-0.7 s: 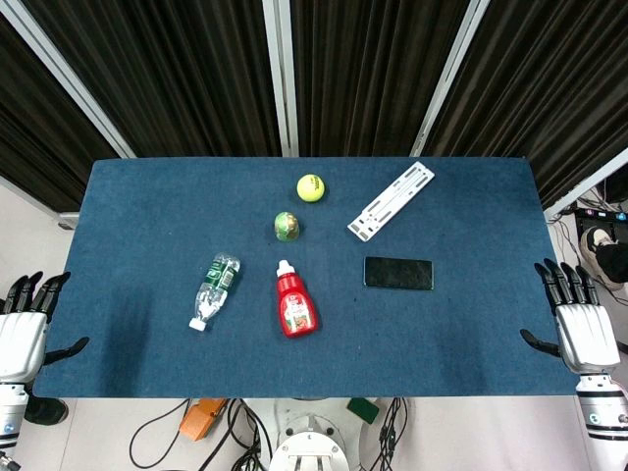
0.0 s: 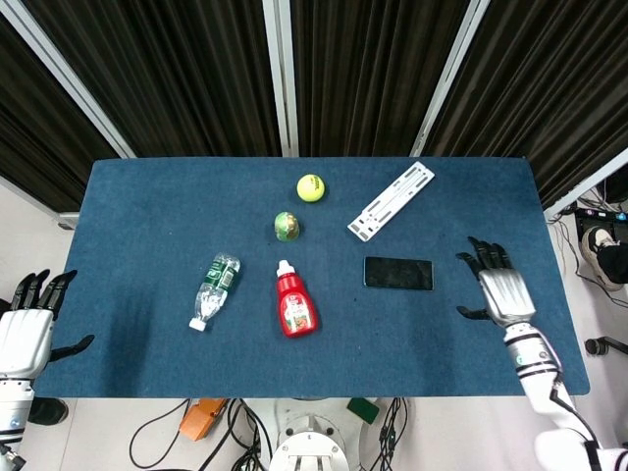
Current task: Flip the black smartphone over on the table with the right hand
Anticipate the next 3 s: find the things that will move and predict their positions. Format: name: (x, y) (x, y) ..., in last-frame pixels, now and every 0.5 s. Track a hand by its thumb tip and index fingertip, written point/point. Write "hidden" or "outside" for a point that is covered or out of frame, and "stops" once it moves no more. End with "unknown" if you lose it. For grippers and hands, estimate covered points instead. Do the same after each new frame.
black smartphone with teal back: (398, 273) (398, 273) (398, 273) (399, 272) (406, 271) (413, 272) (408, 266)
right robot hand: (458, 308)/(457, 255) (410, 295)/(407, 254) (403, 294)/(400, 255) (401, 289)/(399, 255) (413, 284)/(405, 263) (421, 282)/(410, 266) (415, 265)/(406, 246)

